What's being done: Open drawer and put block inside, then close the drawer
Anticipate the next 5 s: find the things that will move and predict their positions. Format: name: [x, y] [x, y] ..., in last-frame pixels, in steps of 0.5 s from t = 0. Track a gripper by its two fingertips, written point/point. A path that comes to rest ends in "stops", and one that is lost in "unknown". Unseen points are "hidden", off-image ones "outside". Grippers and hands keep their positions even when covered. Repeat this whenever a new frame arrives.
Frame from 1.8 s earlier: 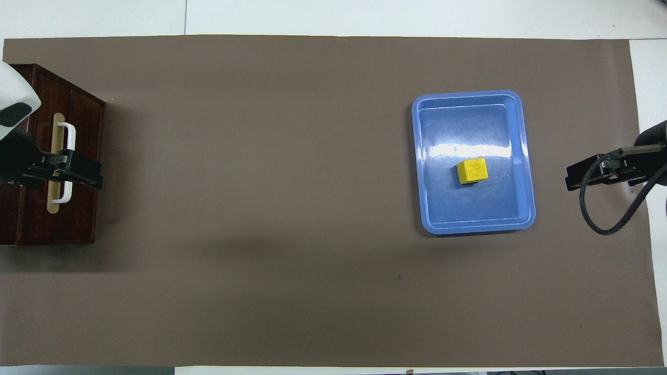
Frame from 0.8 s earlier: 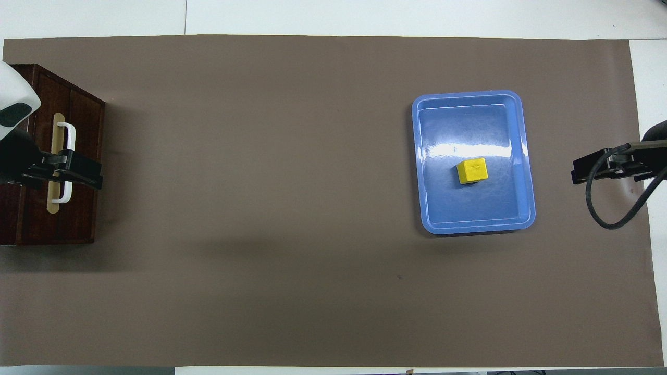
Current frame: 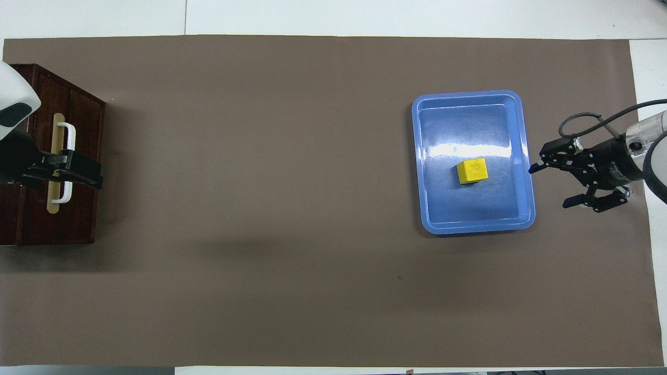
yellow block: [472, 171] [472, 171] [472, 171] [472, 171] [472, 171] [472, 171] [470, 171] [471, 169] [471, 163] [455, 153] [405, 148]
wooden drawer with white handle: [23, 159] [23, 159] [23, 159] [23, 159] [23, 159] [52, 158] [73, 158] stops
robot's left gripper: [97, 180]/[41, 180] [99, 167]/[43, 168] [108, 170]/[56, 165] [112, 160]/[65, 161] [116, 155]/[69, 155] [153, 156]/[109, 151] [179, 157]/[136, 153] [170, 147]/[124, 146] [164, 139]/[120, 158] [169, 131]/[141, 168] [190, 128]/[186, 174]
robot's right gripper: [563, 202]/[531, 170] [522, 206]/[504, 169] [502, 197]/[488, 161] [498, 191]/[485, 155] [488, 187]/[477, 152] [486, 188]/[475, 153] [476, 181]/[470, 160] [475, 180]/[469, 160] [477, 172]/[471, 151] [465, 162]/[458, 139] [408, 161]/[402, 136]

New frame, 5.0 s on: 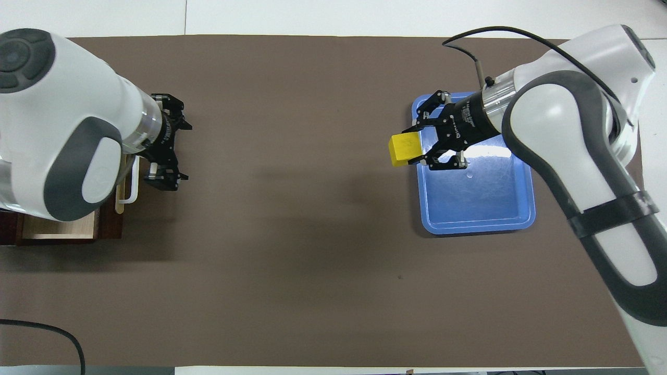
yellow block: [405, 148] [352, 156] [344, 159] [344, 158] [342, 159] [329, 157] [250, 139] [175, 126] [123, 149] [80, 171] [78, 175]
robot's left gripper: [190, 128]/[186, 174] [266, 154]/[269, 200] [305, 139]/[315, 183] [329, 148]/[340, 193] [331, 149]/[340, 182] [331, 150]/[338, 177] [314, 151]/[320, 177] [142, 108]/[147, 138] [40, 132]/[39, 161] [81, 157]/[80, 182] [67, 140]/[64, 184]
robot's right gripper: [408, 161]/[402, 136] [359, 170]/[354, 143] [350, 172]/[345, 145] [349, 171]/[343, 145] [348, 173]/[342, 146] [348, 174]/[342, 147] [360, 174]/[351, 127] [360, 174]/[351, 127] [397, 160]/[386, 113] [475, 167]/[442, 132] [577, 161]/[527, 151]

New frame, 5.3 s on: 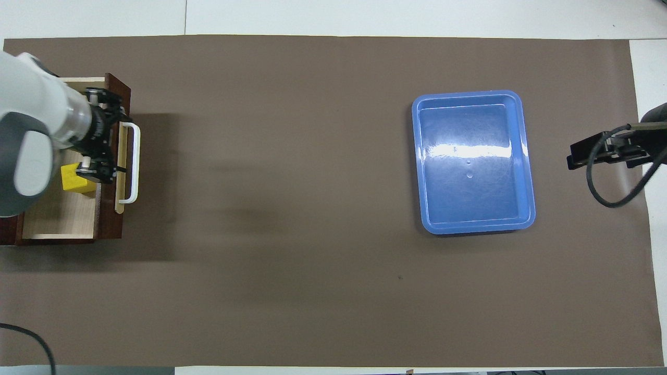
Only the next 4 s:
yellow block: [77, 178] [77, 178] [54, 178] hidden hidden hidden hidden hidden hidden
wooden drawer with white handle: [76, 158] [75, 158] [48, 158] [23, 159] stops
robot's left gripper: [122, 119]/[117, 165] [120, 130]/[116, 172] [84, 129]/[85, 171] [51, 132]/[52, 174] [68, 134]/[41, 177] [84, 163]/[33, 185] [94, 172]/[40, 176] [102, 173]/[49, 173] [107, 173]/[53, 173]
robot's right gripper: [626, 161]/[571, 162] [661, 166]/[601, 172] [662, 170]/[603, 174] [661, 178]/[602, 183] stops

